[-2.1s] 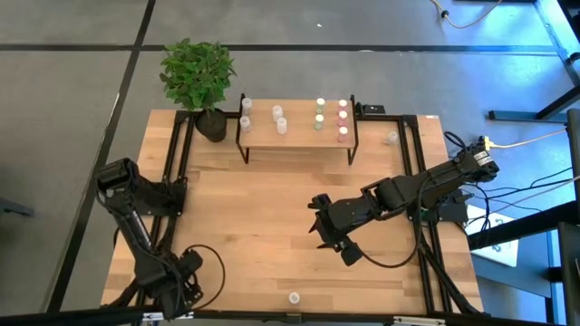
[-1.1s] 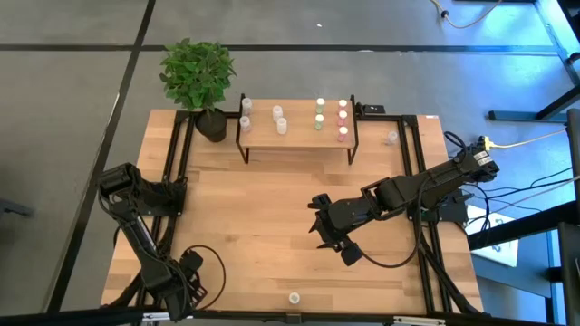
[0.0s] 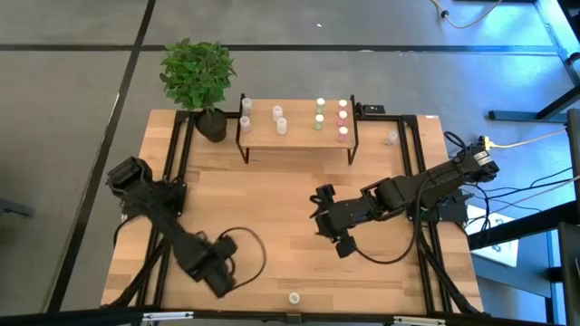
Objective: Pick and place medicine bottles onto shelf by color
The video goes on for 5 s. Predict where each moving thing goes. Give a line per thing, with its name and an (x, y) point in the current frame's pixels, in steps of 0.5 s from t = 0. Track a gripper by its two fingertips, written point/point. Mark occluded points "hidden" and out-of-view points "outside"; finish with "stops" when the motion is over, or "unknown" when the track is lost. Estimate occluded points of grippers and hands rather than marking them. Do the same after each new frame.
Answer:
robot's left gripper: (215, 261)/(219, 266) (248, 227)/(250, 232) (276, 199)/(277, 204) (285, 199)/(286, 204) (280, 201)/(281, 207) (277, 203)/(278, 208) (275, 203)/(276, 208) (272, 205)/(273, 210) (270, 207)/(272, 214) (269, 202)/(273, 216) (266, 195)/(271, 212)
robot's right gripper: (316, 233)/(311, 219) (325, 223)/(322, 208) (331, 219)/(327, 203) (334, 216)/(331, 200) (334, 216)/(331, 200) (329, 204)/(330, 188) stops

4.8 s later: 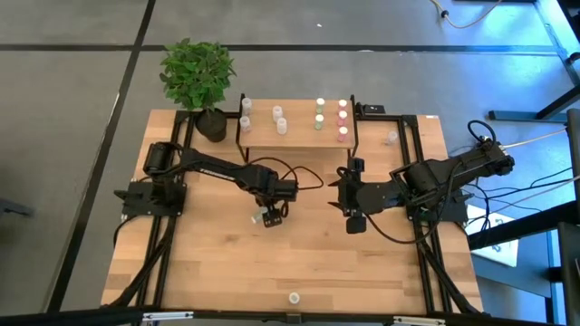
robot's left gripper: (269, 198)/(273, 215) (258, 195)/(264, 213) (248, 213)/(255, 232) (235, 225)/(246, 243) (232, 232)/(243, 250) (232, 232)/(242, 250) (227, 227)/(239, 244) stops
robot's right gripper: (329, 203)/(329, 186) (329, 204)/(329, 188) (328, 204)/(328, 188) (325, 206)/(325, 190) (301, 223)/(296, 208) (274, 224)/(268, 211) (260, 225)/(254, 213) (259, 229)/(253, 217) (260, 225)/(255, 214) stops

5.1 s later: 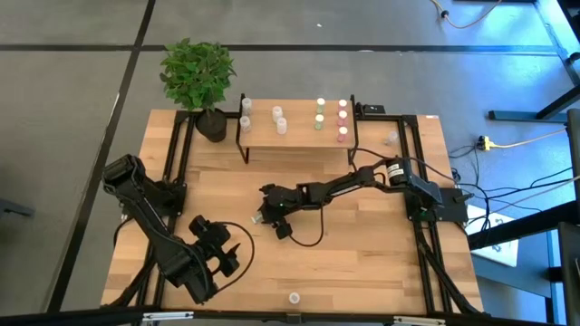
robot's left gripper: (226, 227)/(239, 243) (226, 228)/(239, 243) (226, 228)/(239, 244) (226, 228)/(238, 244) (234, 221)/(244, 239) (247, 214)/(255, 233) (249, 211)/(257, 230) (255, 210)/(262, 228) (257, 214)/(261, 226) (258, 219)/(259, 225) (258, 219)/(259, 225)
robot's right gripper: (262, 223)/(259, 212) (261, 220)/(260, 215) (260, 227)/(259, 221) (272, 221)/(270, 215) (270, 219)/(268, 213) (262, 221)/(260, 215) (263, 228)/(260, 221) stops

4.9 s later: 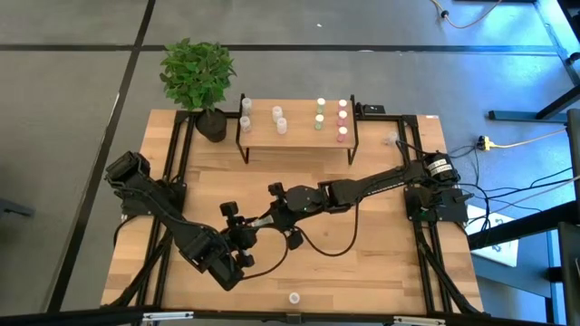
robot's left gripper: (258, 219)/(259, 225) (257, 220)/(258, 226) (255, 219)/(256, 225) (264, 210)/(264, 216) (263, 192)/(263, 198) (271, 191)/(270, 196) (271, 202)/(270, 207) (270, 206)/(269, 211) (263, 211)/(263, 216) (253, 212)/(253, 217) (255, 213)/(255, 219)
robot's right gripper: (262, 227)/(260, 221) (265, 229)/(261, 217) (292, 225)/(288, 211) (317, 214)/(316, 198) (333, 201)/(334, 186) (344, 199)/(345, 185) (345, 210)/(343, 196) stops

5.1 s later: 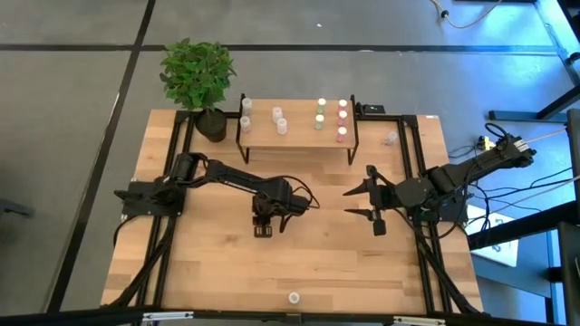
robot's left gripper: (255, 213)/(256, 220) (254, 208)/(255, 224) (255, 201)/(256, 221) (263, 198)/(265, 220) (246, 204)/(256, 226) (239, 215)/(250, 237) (234, 223)/(247, 244) (230, 231)/(241, 254) stops
robot's right gripper: (345, 210)/(343, 196) (345, 210)/(343, 196) (345, 210)/(343, 196) (345, 210)/(343, 196) (345, 210)/(343, 196) (342, 209)/(341, 194) (319, 210)/(317, 196) (287, 213)/(283, 200) (271, 214)/(266, 202) (267, 212)/(263, 200) (266, 212)/(262, 199)

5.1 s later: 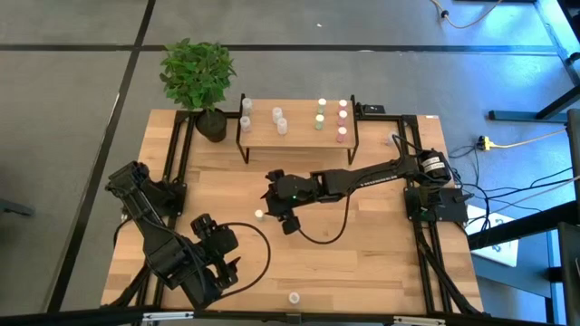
green bottle with white cap: (259, 216) (259, 216) (259, 216) (259, 215) (259, 215) (259, 215) (259, 216) (260, 215) (266, 210) (282, 191) (305, 162)
robot's left gripper: (228, 233)/(239, 256) (228, 233)/(239, 256) (228, 233)/(239, 256) (229, 233)/(239, 256) (229, 233)/(239, 256) (229, 233)/(239, 256) (229, 233)/(239, 256) (229, 233)/(239, 256) (229, 233)/(239, 256) (235, 225)/(247, 248) (240, 215)/(254, 237)
robot's right gripper: (265, 213)/(261, 199) (266, 225)/(260, 211) (264, 223)/(258, 211) (261, 220)/(256, 207) (261, 221)/(256, 208) (260, 221)/(255, 208) (259, 219)/(256, 210) (258, 218)/(256, 211) (265, 217)/(262, 210) (278, 198)/(276, 191) (302, 166)/(303, 158)

